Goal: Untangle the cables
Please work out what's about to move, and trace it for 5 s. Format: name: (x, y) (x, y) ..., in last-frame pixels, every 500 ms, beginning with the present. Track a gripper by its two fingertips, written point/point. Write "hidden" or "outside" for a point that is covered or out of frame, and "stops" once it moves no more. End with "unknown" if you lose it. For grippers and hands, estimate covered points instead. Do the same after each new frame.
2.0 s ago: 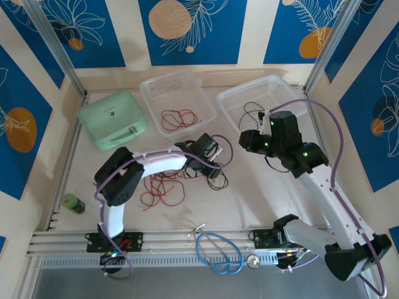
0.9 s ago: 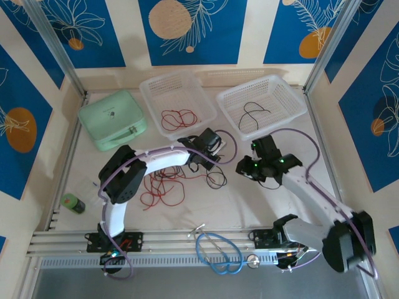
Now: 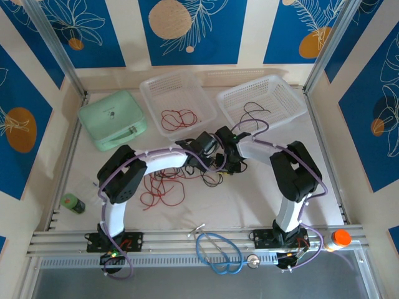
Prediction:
thin black cable: (212, 174) (213, 179) (214, 179) (214, 179) (214, 177) (213, 178) (213, 174) (217, 162) (221, 151) (251, 109) (261, 102)
robot's left gripper: (205, 162)/(205, 162) (207, 169)/(207, 169) (208, 169)/(208, 169) (208, 169)/(208, 169) (207, 164)/(207, 164) (207, 165)/(207, 165) (200, 160)/(200, 160) (165, 155)/(165, 155) (162, 141)/(162, 141) (212, 97)/(212, 97) (245, 93)/(247, 94)
robot's right gripper: (221, 172)/(225, 173) (219, 167)/(223, 168) (218, 174)/(223, 175) (219, 174)/(224, 175) (224, 173)/(228, 175) (225, 174)/(227, 174) (238, 174)/(238, 174) (266, 167)/(267, 168) (284, 151)/(284, 151) (293, 107)/(293, 107) (283, 90)/(284, 90)

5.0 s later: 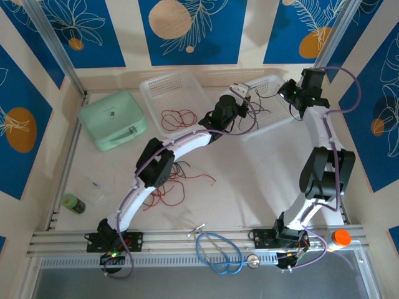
thin black cable: (261, 102) (256, 110) (247, 115) stops
red cable: (171, 181) (171, 181) (171, 181) (171, 181) (171, 181) (172, 180) (171, 178) (168, 166) (164, 150) (163, 145) (162, 141)
robot's left gripper: (245, 93)/(247, 94) (241, 93)/(258, 104) (199, 77)/(223, 88) (143, 160)/(155, 159) (141, 173)/(147, 172) (146, 171)/(148, 171) (146, 159)/(146, 159) (151, 127)/(151, 127) (162, 102)/(162, 102) (161, 87)/(161, 87) (157, 75)/(157, 75)
robot's right gripper: (284, 89)/(284, 90) (276, 97)/(278, 99) (268, 90)/(277, 96) (227, 132)/(237, 133) (223, 166)/(231, 166) (231, 168)/(239, 168) (227, 172)/(236, 172) (180, 193)/(189, 184) (168, 176)/(176, 164) (167, 164)/(178, 160) (166, 177)/(178, 174)

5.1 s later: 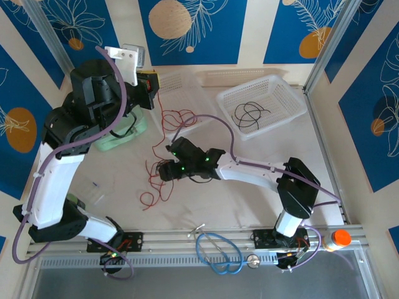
red cable: (162, 140) (165, 136) (177, 121) (187, 132) (200, 141) (203, 138) (200, 135) (198, 132) (198, 130) (197, 129) (196, 127)
red cable: (163, 179) (166, 174) (178, 142) (190, 161) (204, 175) (203, 173) (199, 170) (195, 167) (195, 167) (194, 166) (192, 164)
red cable: (157, 187) (157, 186) (160, 179) (164, 182) (169, 185) stops
robot's left gripper: (157, 75)/(157, 75) (152, 72)/(152, 72) (156, 88)/(156, 88) (159, 86)/(159, 86) (179, 104)/(179, 104) (180, 89)/(180, 89) (158, 79)/(181, 84) (160, 122)/(181, 133) (183, 166)/(200, 181) (191, 172)/(204, 184) (190, 172)/(190, 172)
robot's right gripper: (164, 172)/(176, 168) (167, 152)/(167, 152) (179, 106)/(179, 106) (189, 138)/(190, 138) (212, 161)/(212, 161) (212, 153)/(213, 153) (204, 148)/(205, 148) (201, 139)/(201, 139) (200, 139)/(200, 139) (200, 137)/(201, 137) (201, 133)/(201, 133)

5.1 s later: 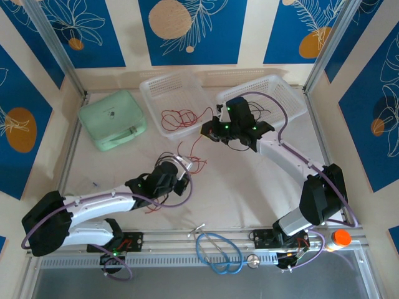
red cable: (196, 126) (202, 103) (187, 106) (178, 108) stops
red cable: (192, 163) (186, 167) (186, 168) (187, 169) (188, 169) (189, 166) (190, 159) (188, 152) (187, 145) (185, 135) (180, 112)
red cable: (169, 183) (168, 182) (168, 182) (168, 183) (168, 183) (168, 182) (169, 181) (171, 180) (173, 180) (174, 179) (183, 178)
robot's left gripper: (188, 173)/(188, 173) (178, 180)/(178, 180) (181, 177)/(181, 177) (175, 166)/(190, 173) (173, 169)/(187, 175) (178, 177)/(181, 178) (184, 152)/(184, 152) (178, 141)/(178, 141) (179, 137)/(179, 137) (179, 126)/(179, 126) (168, 107)/(168, 107)
robot's right gripper: (201, 132)/(202, 132) (205, 102)/(205, 102) (187, 98)/(187, 98) (179, 106)/(187, 108) (189, 114)/(202, 113) (219, 154)/(230, 155) (220, 173)/(232, 176) (198, 171)/(209, 174) (180, 166)/(192, 168) (190, 164)/(197, 166) (216, 171)/(216, 171)

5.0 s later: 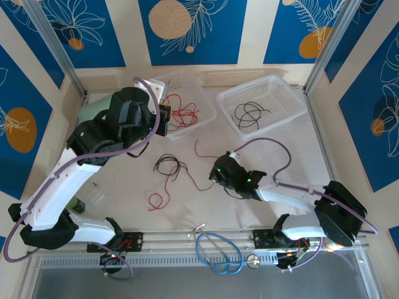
coiled black cable: (168, 166) (186, 171) (195, 173) (198, 174) (199, 175) (201, 177) (192, 176) (177, 175) (171, 175) stops
red cable: (183, 178) (200, 181) (208, 185) (210, 186) (211, 186) (213, 186) (227, 181) (249, 173) (252, 148) (242, 112) (227, 83)
robot's left gripper: (168, 107)/(168, 107) (172, 93)/(173, 93) (178, 105)/(178, 106) (177, 104)/(192, 108) (187, 138)/(200, 142) (186, 174)/(195, 175) (191, 179)/(191, 179) (164, 168)/(164, 168) (156, 175)/(162, 176) (154, 165)/(171, 166) (152, 163)/(170, 164)
robot's right gripper: (215, 171)/(216, 171) (237, 169)/(238, 169) (242, 173)/(242, 173) (243, 176)/(244, 176) (247, 172)/(247, 172) (244, 174)/(245, 174) (244, 175)/(245, 175) (268, 161)/(269, 161) (277, 129)/(278, 129) (265, 88)/(266, 88) (241, 29)/(241, 29)

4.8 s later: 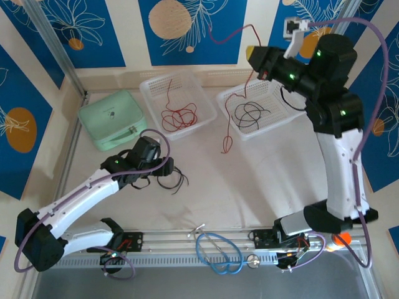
coiled black cable: (172, 178) (172, 178) (172, 178) (172, 178) (172, 178) (172, 178) (172, 178) (172, 178) (172, 178) (176, 175) (184, 173)
red cable: (236, 90) (214, 71) (176, 84) (178, 106) (178, 111) stops
robot's left gripper: (152, 163)/(169, 164) (154, 167)/(171, 168) (154, 167)/(171, 168) (141, 159)/(162, 160) (134, 162)/(156, 163) (143, 174)/(153, 174) (151, 175)/(156, 175) (166, 166)/(175, 164) (173, 171)/(183, 167) (180, 166)/(183, 165) (190, 162)/(190, 162)
robot's right gripper: (249, 49)/(250, 49) (222, 7)/(223, 7) (173, 55)/(173, 55) (184, 96)/(184, 96) (181, 110)/(192, 112) (181, 105)/(196, 103) (199, 150)/(211, 147) (212, 166)/(225, 165) (220, 170)/(233, 170) (227, 172)/(239, 172) (214, 177)/(226, 178)

